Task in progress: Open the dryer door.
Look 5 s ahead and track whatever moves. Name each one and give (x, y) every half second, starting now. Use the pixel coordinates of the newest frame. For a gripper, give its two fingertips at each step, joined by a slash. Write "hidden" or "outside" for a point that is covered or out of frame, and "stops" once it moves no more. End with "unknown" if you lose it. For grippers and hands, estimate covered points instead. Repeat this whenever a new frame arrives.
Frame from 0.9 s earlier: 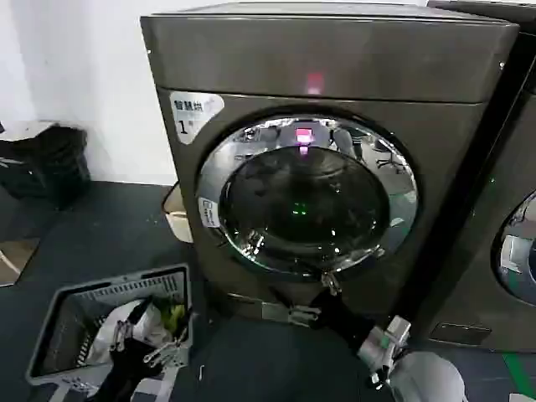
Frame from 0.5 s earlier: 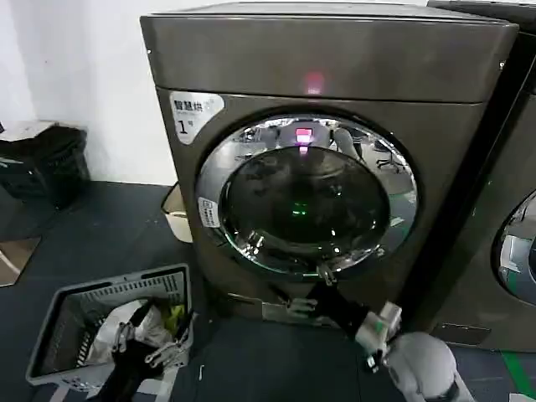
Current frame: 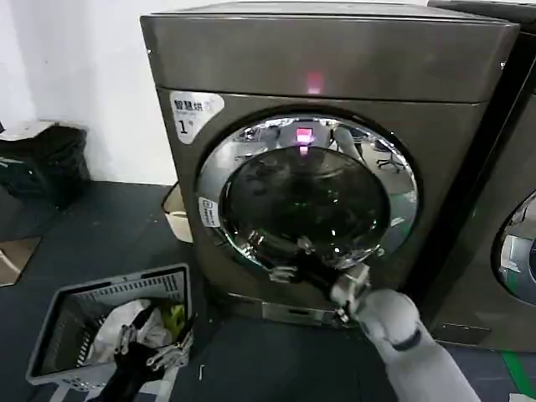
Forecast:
round chrome-rimmed glass dryer door: (307, 196) (307, 196) (307, 196) (307, 196) (305, 203) (303, 219) (305, 235) (312, 254) (325, 272) (369, 286) (459, 297)
left gripper: (156, 303)/(196, 313) (154, 302)/(193, 314) (154, 302)/(193, 314) (149, 300)/(187, 311) (135, 278)/(170, 290) (125, 255)/(156, 265) (145, 234)/(172, 242) (188, 225)/(206, 246) (251, 250)/(264, 281) (311, 274)/(324, 312) (366, 297)/(386, 339)
right gripper: (249, 261)/(277, 237) (216, 240)/(242, 219) (206, 235)/(230, 214) (202, 241)/(224, 217) (198, 260)/(219, 233) (216, 308)/(228, 267) (257, 351)/(266, 299) (297, 372)/(307, 317) outside outside outside

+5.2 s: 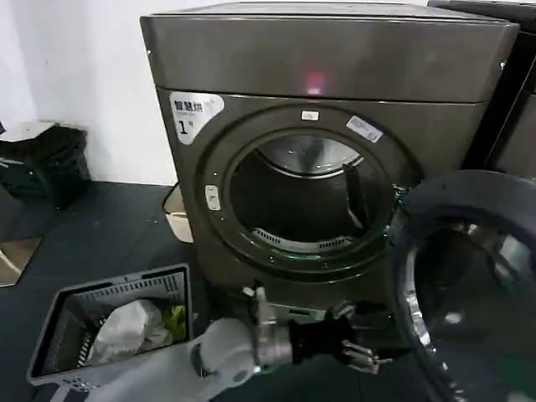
round chrome-rimmed glass dryer door: (495, 301) (513, 288) (517, 280) (517, 272) stops
left gripper: (388, 307)/(411, 350) (437, 301)/(466, 343) (475, 278)/(513, 315) (468, 259)/(507, 293) (422, 236)/(460, 273) (345, 235)/(372, 274) (261, 252)/(272, 289) (178, 269)/(172, 304) (118, 290)/(117, 326) (101, 295)/(99, 331) (94, 295)/(90, 330)

